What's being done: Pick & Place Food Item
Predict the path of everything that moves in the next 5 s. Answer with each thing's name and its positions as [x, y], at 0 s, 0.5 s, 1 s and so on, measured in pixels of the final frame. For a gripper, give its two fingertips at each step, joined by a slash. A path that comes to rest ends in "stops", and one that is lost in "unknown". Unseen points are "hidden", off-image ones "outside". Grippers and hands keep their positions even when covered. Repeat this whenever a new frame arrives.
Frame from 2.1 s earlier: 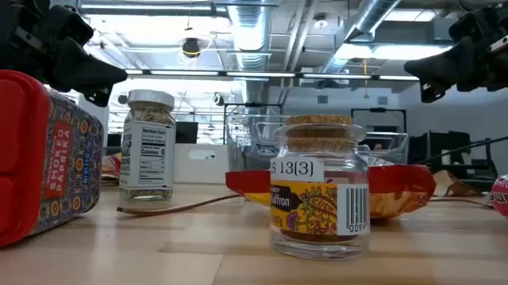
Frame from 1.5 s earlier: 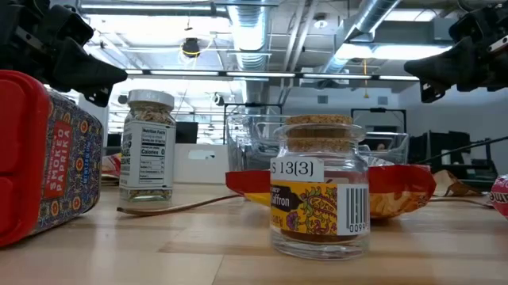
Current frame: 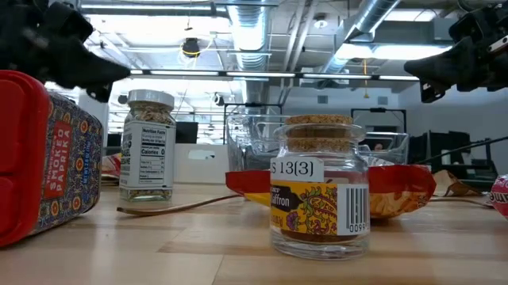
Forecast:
robot's left gripper: [134, 70]/[134, 70] outside outside outside outside outside outside [175, 79]/[171, 75] [137, 132]/[122, 124] [137, 159]/[123, 156] [141, 169]/[129, 167]
robot's right gripper: [406, 67]/[406, 67] [406, 67]/[406, 67] [402, 40]/[402, 40] outside outside outside outside outside outside outside outside

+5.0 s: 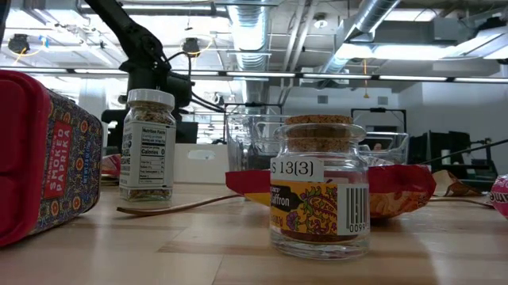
red and orange snack pouch: [119, 168] [119, 161] [118, 155] [127, 136] [173, 69] [219, 2] [256, 0] [257, 0] [259, 0] [262, 0] [264, 0]
robot's left gripper: [141, 169]/[129, 167] [135, 170]/[132, 170] [122, 166]/[122, 166] [129, 121]/[129, 121] [187, 20]/[187, 20] outside outside outside outside outside outside

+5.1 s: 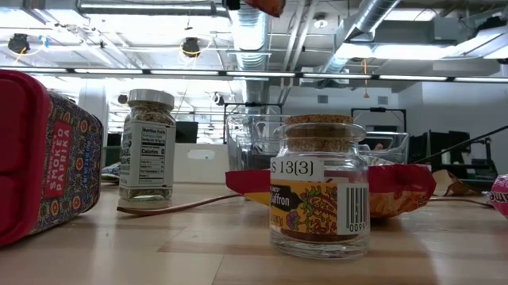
red and orange snack pouch: [264, 0] [265, 0] [265, 0] [267, 0] [268, 0] [299, 41] [329, 82] [347, 107] hidden hidden hidden
robot's right gripper: outside outside outside outside outside outside [334, 58]/[334, 58] [335, 103]/[335, 103] [330, 128]/[330, 128] [326, 135]/[326, 135] [325, 133]/[325, 135]

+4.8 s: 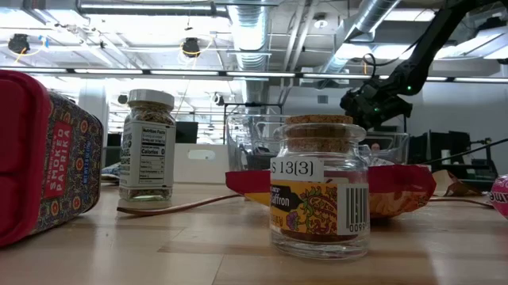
robot's right gripper: [325, 134]/[325, 135] [327, 121]/[328, 124] [337, 67]/[338, 74] [371, 14]/[370, 28] [438, 9]/[438, 25] [435, 90]/[440, 95] [442, 149]/[449, 147] [435, 163]/[441, 158] [440, 173]/[444, 166] [439, 174]/[440, 174] [424, 127]/[424, 127]

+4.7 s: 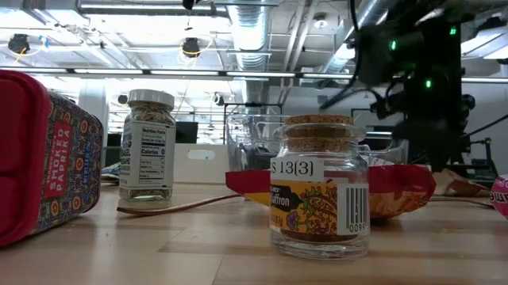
tan and orange snack packet: [443, 184] [428, 189] [422, 192] [422, 192] [422, 192] [422, 192] [421, 192] [427, 184] [428, 130] [389, 19] hidden
robot's right gripper: [439, 170]/[439, 170] [417, 90]/[417, 90] [416, 63]/[416, 63] [405, 92]/[407, 103] [405, 147]/[397, 144] [378, 175]/[372, 172] [384, 190]/[377, 186] [387, 189]/[386, 189] [401, 120]/[400, 121] outside outside

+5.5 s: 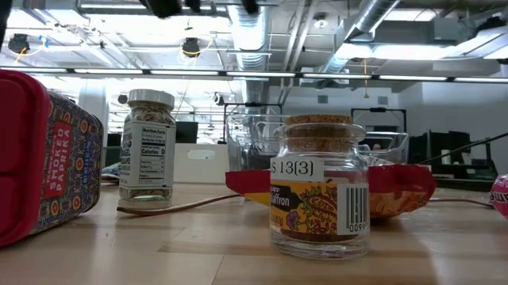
tan and orange snack packet: hidden hidden hidden hidden hidden hidden hidden [281, 36] [292, 99] [281, 139] [273, 150]
robot's left gripper: outside outside outside outside outside outside outside [279, 17]/[279, 17] [297, 84]/[297, 84] [283, 113]/[283, 113] [273, 128]/[273, 128]

